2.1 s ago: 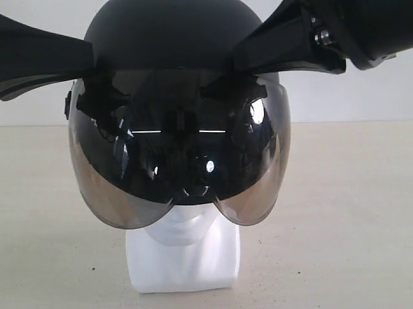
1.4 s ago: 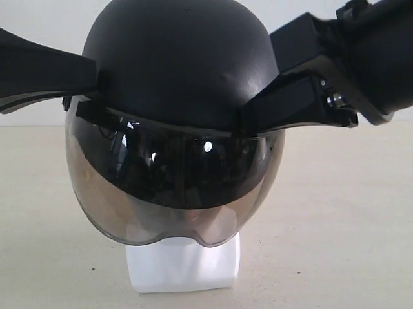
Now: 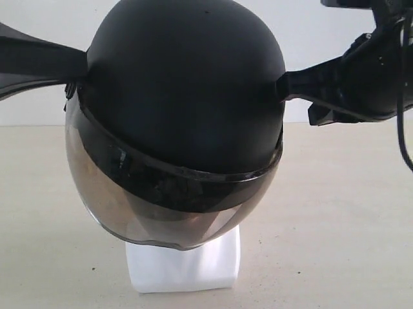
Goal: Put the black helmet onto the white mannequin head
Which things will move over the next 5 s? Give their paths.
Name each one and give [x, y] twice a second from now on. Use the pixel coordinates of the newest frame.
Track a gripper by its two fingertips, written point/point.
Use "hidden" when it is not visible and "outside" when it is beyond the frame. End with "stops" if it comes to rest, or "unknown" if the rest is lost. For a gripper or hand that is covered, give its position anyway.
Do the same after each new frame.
left gripper: [87, 70]/[86, 59] [87, 63]/[85, 53] [86, 58]/[85, 48] [86, 58]/[85, 48] [86, 58]/[85, 48] [86, 58]/[85, 48] [85, 64]/[84, 55] [81, 83]/[81, 74] [77, 83]/[77, 74] [59, 56]/[59, 46] [28, 31]/[26, 18]
right gripper: [310, 117]/[279, 88] [281, 60]/[276, 39] [279, 23]/[293, 0] [314, 94]/[311, 43] [295, 126]/[291, 68] [285, 121]/[287, 64] [285, 73]/[297, 10] [280, 58]/[301, 4] [273, 43]/[299, 0] [263, 35]/[291, 0] [288, 19]/[313, 0]

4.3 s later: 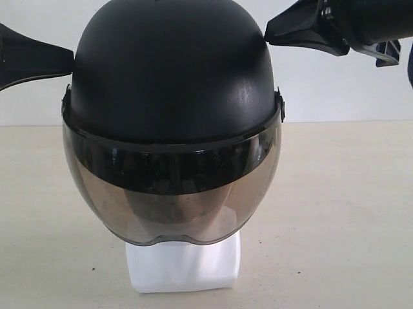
left gripper: [74, 67]/[74, 57] [38, 41]/[37, 30] [13, 57]/[10, 45] [5, 90]/[2, 75] [5, 100]/[1, 82] outside outside outside outside outside outside

